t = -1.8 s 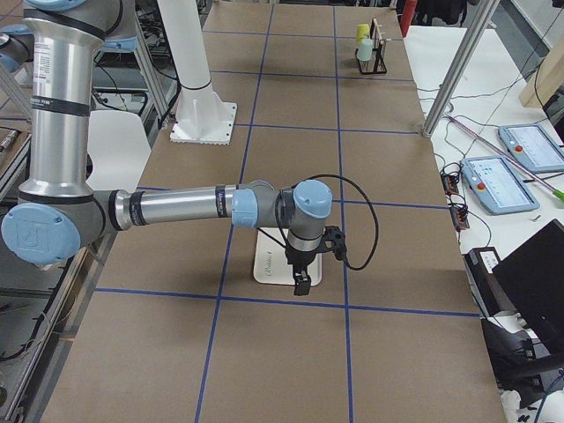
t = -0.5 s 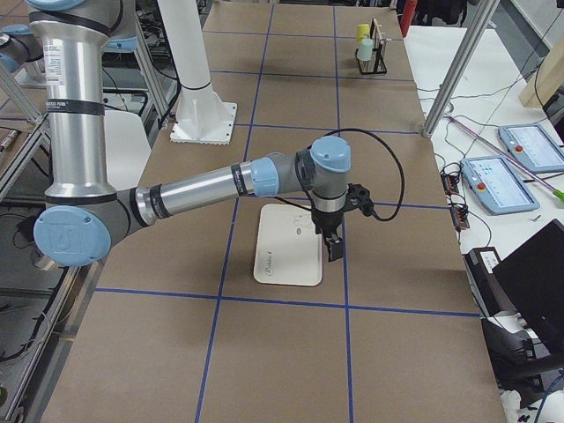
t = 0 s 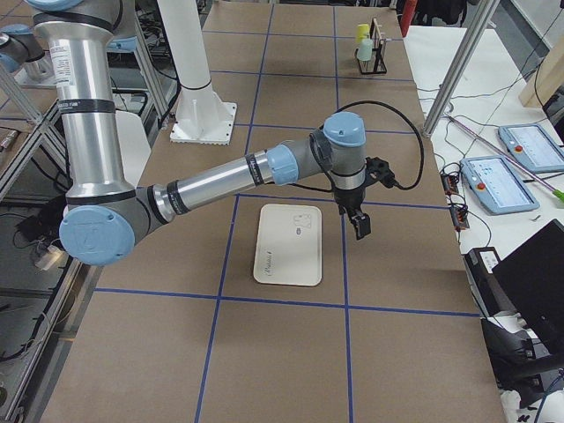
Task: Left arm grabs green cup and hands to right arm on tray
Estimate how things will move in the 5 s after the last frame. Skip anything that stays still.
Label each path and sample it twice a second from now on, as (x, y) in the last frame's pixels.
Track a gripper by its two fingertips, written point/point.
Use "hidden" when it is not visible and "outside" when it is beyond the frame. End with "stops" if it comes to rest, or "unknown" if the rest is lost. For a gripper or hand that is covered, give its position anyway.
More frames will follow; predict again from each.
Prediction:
pale green cup: (365, 50) (365, 50) (365, 50) (365, 50) (365, 50) (366, 49) (366, 48) (370, 37) (369, 29) (361, 31) (350, 32)
robot's left gripper: outside outside/(357, 1) (366, 15)/(361, 22) (370, 33)/(366, 42) (368, 40)/(364, 50) (368, 41)/(364, 51) (368, 42)/(366, 50) (373, 34)/(370, 41) (370, 12)/(368, 19) (363, 15)/(361, 21) (352, 30)/(351, 34)
robot's right gripper: (343, 214)/(359, 237) (353, 210)/(367, 233) (354, 203)/(367, 226) (354, 203)/(367, 226) (354, 203)/(367, 226) (354, 202)/(367, 225) (354, 201)/(367, 224) (354, 201)/(367, 224) (354, 200)/(367, 223) (354, 188)/(365, 211) (351, 149)/(357, 174)

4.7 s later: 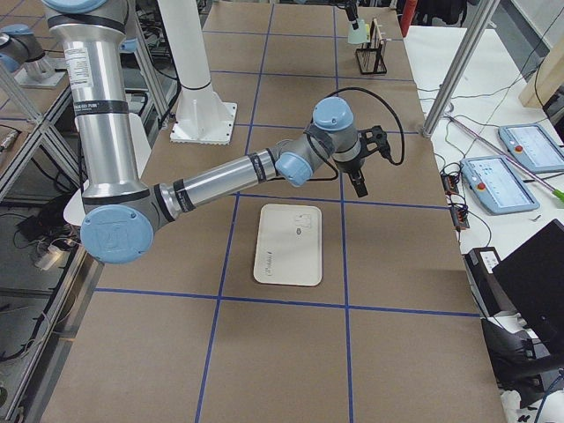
pale green cup: (357, 32) (343, 33) (329, 35) (314, 36) (307, 31) (301, 28) (295, 26) stops
robot's left gripper: (358, 24)/(357, 29) (346, 35)/(345, 37) (327, 42)/(326, 37) (314, 33)/(313, 23) (309, 28)/(308, 16) (306, 30)/(305, 18) (292, 28)/(291, 17) (289, 27)/(288, 15) (289, 27)/(289, 15) (289, 27)/(289, 15) (289, 26)/(288, 9)
robot's right gripper: (354, 170)/(363, 194) (346, 131)/(351, 157) (333, 98)/(339, 126) (313, 57)/(321, 84) (291, 26)/(298, 49) (287, 14)/(294, 37) (288, 12)/(295, 35) (288, 12)/(295, 35) (286, 10)/(293, 32) (286, 9)/(292, 29) (287, 12)/(290, 22)

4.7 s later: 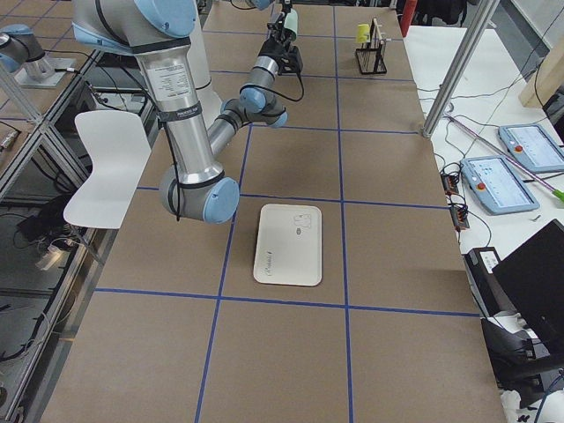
pale green cup: (288, 25) (294, 31) (300, 36) (306, 43) (328, 76) (340, 106) (336, 130) (329, 155) (323, 179) (317, 192) (312, 205)
robot's left gripper: (289, 26)/(289, 14) (290, 25)/(289, 6) (296, 20)/(295, 2) (298, 25)/(298, 8) (304, 36)/(304, 25) (314, 42)/(314, 42) (324, 35)/(322, 44) (327, 13)/(321, 25) outside outside outside
robot's right gripper: (286, 10)/(291, 26) (288, 16)/(288, 17) (292, 26)/(292, 27) (309, 38)/(309, 39) (331, 69)/(331, 71) (346, 103)/(345, 104) (338, 131)/(338, 132) (328, 163)/(328, 164) (318, 181)/(318, 182) (315, 186)/(315, 187) (313, 197)/(313, 198)

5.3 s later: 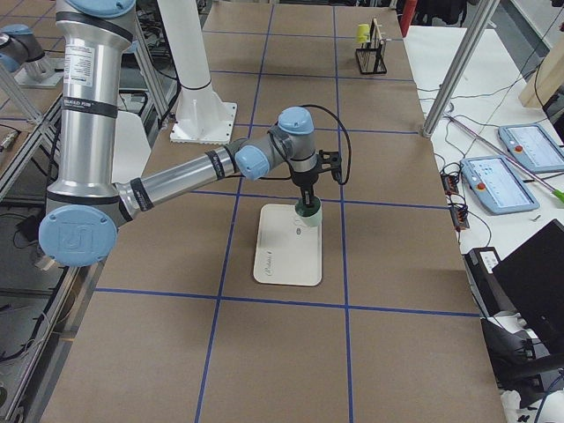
pale green cup: (308, 212) (307, 219) (305, 226) (304, 231) (304, 231) hidden hidden (304, 231) stops
robot's right gripper: (309, 210)/(309, 210) (297, 219)/(298, 221) (291, 216)/(293, 224) (293, 199)/(297, 219) (306, 185)/(310, 206) (315, 207)/(323, 229) (290, 266)/(296, 295) (270, 285)/(272, 316) stops

